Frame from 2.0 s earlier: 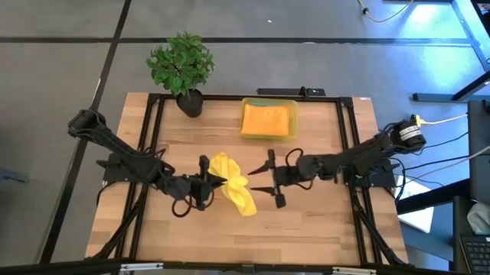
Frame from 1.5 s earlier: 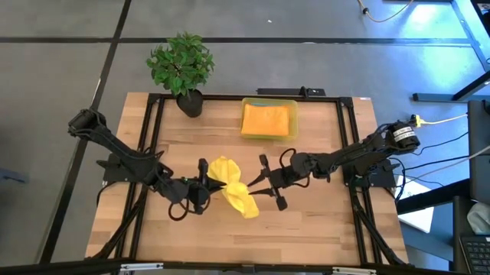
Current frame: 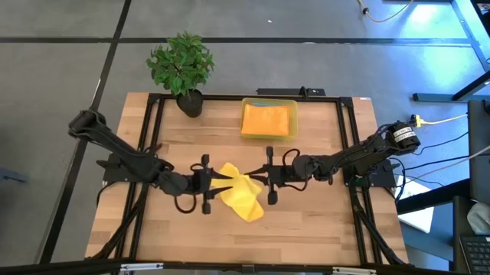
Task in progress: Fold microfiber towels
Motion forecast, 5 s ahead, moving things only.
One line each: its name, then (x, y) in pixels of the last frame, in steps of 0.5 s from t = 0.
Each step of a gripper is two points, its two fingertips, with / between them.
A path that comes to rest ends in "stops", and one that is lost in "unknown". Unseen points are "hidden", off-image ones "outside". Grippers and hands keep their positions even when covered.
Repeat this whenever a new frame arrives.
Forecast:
yellow microfiber towel: (239, 192) (240, 196) (243, 204) (243, 204) (243, 205) (243, 204) (247, 195) (249, 180) (249, 177) (249, 177) (244, 182)
robot's left gripper: (232, 179)/(232, 187) (238, 177)/(238, 188) (247, 194)/(244, 206) (252, 200)/(246, 210) (258, 215)/(254, 221) (255, 204)/(255, 204) (255, 195)/(255, 197) (252, 179)/(255, 189) (257, 168)/(262, 178) (258, 163)/(265, 172) (254, 166)/(255, 168)
robot's right gripper: (244, 175)/(244, 175) (250, 199)/(250, 199) (262, 218)/(262, 218) (263, 219)/(263, 219) (258, 213)/(258, 213) (260, 208)/(260, 208) (253, 171)/(253, 171) (254, 154)/(254, 154) stops

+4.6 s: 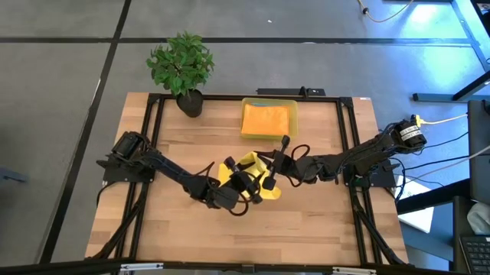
yellow microfiber towel: (249, 177) (242, 183) (236, 188) (230, 193) (230, 194) (229, 192) (230, 191) (232, 192) (241, 191) (250, 161) (256, 140)
robot's left gripper: (258, 162)/(265, 171) (252, 169)/(252, 170) (233, 175)/(233, 175) (228, 183)/(228, 183) (227, 185)/(227, 185) (227, 183)/(227, 183) (227, 184)/(227, 184) (222, 184)/(222, 184) (221, 186)/(221, 186) (218, 144)/(218, 144) (220, 127)/(220, 127)
robot's right gripper: (254, 152)/(254, 152) (254, 154)/(254, 153) (252, 173)/(252, 172) (244, 189)/(245, 176) (238, 210)/(237, 198) (238, 205)/(237, 193) (237, 204)/(236, 195) (243, 193)/(243, 192) (267, 162)/(267, 162) (284, 135)/(284, 135) (294, 123)/(294, 123)

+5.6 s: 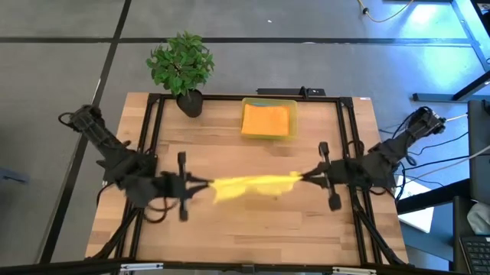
yellow microfiber towel: (253, 186) (248, 214) (263, 195) (267, 189) (267, 189) (267, 189) (267, 189) (267, 188) (267, 188) (264, 192) (262, 205)
robot's left gripper: (215, 181)/(215, 181) (208, 182)/(208, 182) (206, 164)/(206, 164) (224, 169)/(224, 169) (248, 156)/(248, 162) (255, 155)/(255, 161) (254, 150)/(254, 159) (256, 149)/(256, 157) (250, 149)/(250, 150) (237, 159)/(237, 159) (225, 195)/(225, 195)
robot's right gripper: (297, 177)/(297, 177) (297, 179)/(297, 179) (290, 162)/(290, 162) (289, 158)/(289, 158) (288, 159)/(288, 159) (288, 160)/(288, 160) (287, 160)/(287, 160) (287, 161)/(287, 161) (288, 161)/(288, 161) (286, 162)/(286, 162) (289, 190)/(289, 190)

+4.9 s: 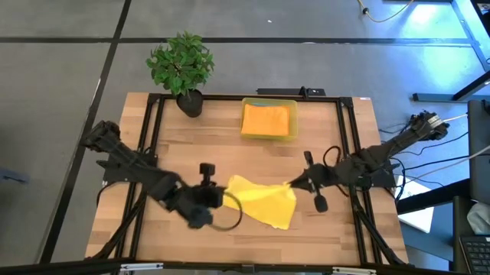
yellow microfiber towel: (263, 201) (260, 222) (249, 221) (245, 213) (248, 200) (249, 197) (248, 202) (249, 206) (250, 209) (252, 212) (255, 215)
robot's left gripper: (227, 187)/(227, 187) (216, 217)/(216, 217) (211, 209)/(211, 209) (206, 179)/(206, 179) (212, 153)/(212, 153) (215, 157)/(215, 157) (214, 181)/(214, 181) (213, 205)/(213, 205) (209, 215)/(209, 215) (204, 217)/(204, 218) (219, 228)/(218, 230)
robot's right gripper: (286, 184)/(286, 184) (295, 212)/(295, 212) (289, 203)/(289, 203) (284, 182)/(284, 181) (285, 157)/(285, 156) (285, 162)/(285, 162) (286, 185)/(286, 185) (283, 212)/(283, 212) (283, 227)/(283, 227) (290, 240)/(290, 239) (286, 242)/(286, 242)

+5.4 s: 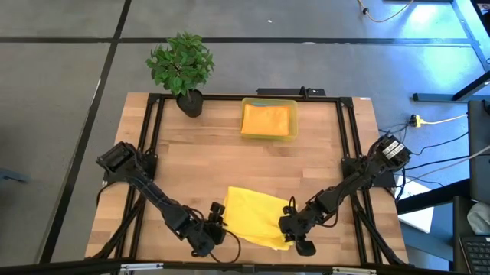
robot's left gripper: (227, 226)/(224, 233) (226, 224)/(224, 229) (223, 223)/(223, 223) (226, 227)/(224, 232) (230, 218)/(228, 226) (230, 225)/(227, 231) (226, 221)/(226, 221) (222, 216)/(222, 216) (220, 227)/(219, 228) (228, 215)/(227, 221) (228, 204)/(227, 209)
robot's right gripper: (286, 242)/(286, 242) (285, 240)/(285, 239) (285, 241)/(285, 241) (285, 241)/(285, 240) (285, 241)/(285, 240) (285, 242)/(285, 241) (285, 242)/(285, 241) (283, 250)/(282, 246) (284, 251)/(282, 245) (278, 244)/(275, 238) (285, 217)/(283, 212)

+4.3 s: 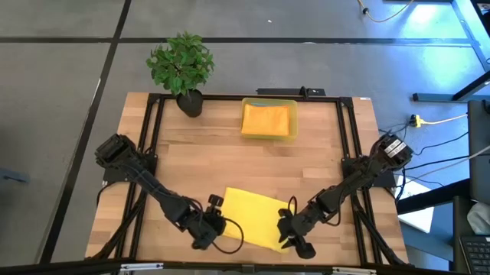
yellow microfiber towel: (255, 219) (255, 219) (256, 219) (254, 218) (252, 207) (250, 199) (250, 198) (250, 197) (247, 187) stops
robot's left gripper: (223, 221)/(221, 227) (225, 212)/(224, 217) (231, 195)/(231, 199) (234, 192)/(234, 195) (237, 173)/(238, 177) (253, 165)/(253, 169) (242, 205)/(241, 209) (222, 186)/(223, 190) (225, 163)/(225, 166) (232, 190)/(232, 194) (232, 200)/(232, 204)
robot's right gripper: (282, 249)/(280, 244) (282, 229)/(280, 224) (287, 205)/(287, 200) (291, 212)/(290, 207) (293, 213)/(292, 208) (289, 216)/(287, 210) (288, 198)/(287, 196) (290, 205)/(290, 204) (278, 222)/(278, 221) (274, 226)/(273, 225) (264, 233)/(262, 229)

